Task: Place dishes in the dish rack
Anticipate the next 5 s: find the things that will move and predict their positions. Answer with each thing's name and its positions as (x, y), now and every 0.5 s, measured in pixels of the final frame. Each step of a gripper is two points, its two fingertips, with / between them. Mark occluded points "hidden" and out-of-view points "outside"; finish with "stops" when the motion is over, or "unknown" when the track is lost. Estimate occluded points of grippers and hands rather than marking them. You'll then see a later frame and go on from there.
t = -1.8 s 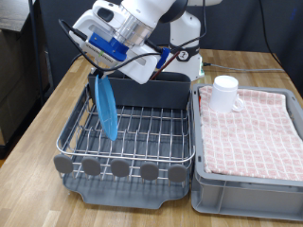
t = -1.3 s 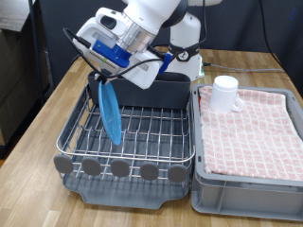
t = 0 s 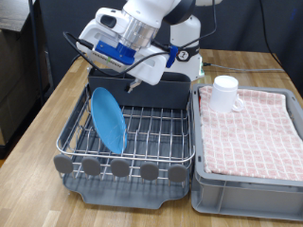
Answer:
gripper: (93, 75)/(123, 90) (97, 55)/(132, 67) (101, 42)/(136, 52) (145, 43)/(181, 46) (187, 42)/(221, 43) (195, 42)/(228, 41) (230, 29)/(261, 29) (252, 27)/(280, 27) (251, 39)/(277, 37) (254, 68)/(274, 61) (253, 76)/(273, 68)

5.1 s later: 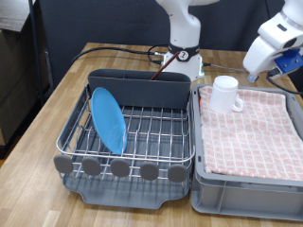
white mug: (225, 95) (225, 95) (225, 95) (225, 95) (225, 95) (225, 95) (229, 91) (237, 82) (242, 68) (238, 63) (229, 67)
gripper: (252, 79)/(272, 71) (248, 92)/(267, 84) (242, 102)/(259, 92) (237, 105)/(253, 95) (233, 107)/(247, 97) (237, 105)/(243, 100) (241, 102)/(242, 101) (250, 94)/(251, 93) (255, 78)/(257, 78) (250, 72)/(252, 72) (239, 75)/(242, 76)

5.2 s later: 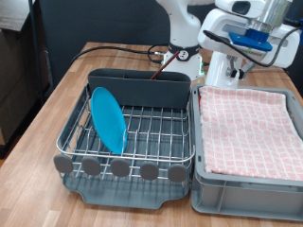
white mug: (224, 69) (217, 78) (210, 87) (205, 95) (195, 110) (185, 124) (177, 137) (180, 150) (179, 156) (177, 162) (176, 168)
gripper: (232, 77)/(235, 78) (225, 86)/(229, 86) (219, 96)/(223, 97) (214, 104)/(218, 105) (205, 120)/(209, 121) (192, 133)/(195, 134) (181, 147)/(185, 147) (185, 161)/(189, 161) (188, 170)/(192, 170) (183, 175)/(187, 175) (178, 176)/(182, 176)

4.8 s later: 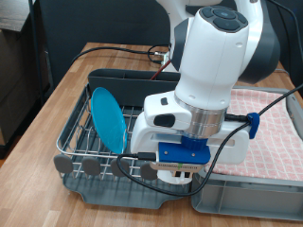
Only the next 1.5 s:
white mug: (176, 166) (177, 172) (177, 179) (178, 184)
gripper: (178, 175)/(182, 176) (176, 176)/(184, 177) (167, 170)/(203, 171) (170, 156)/(214, 157)

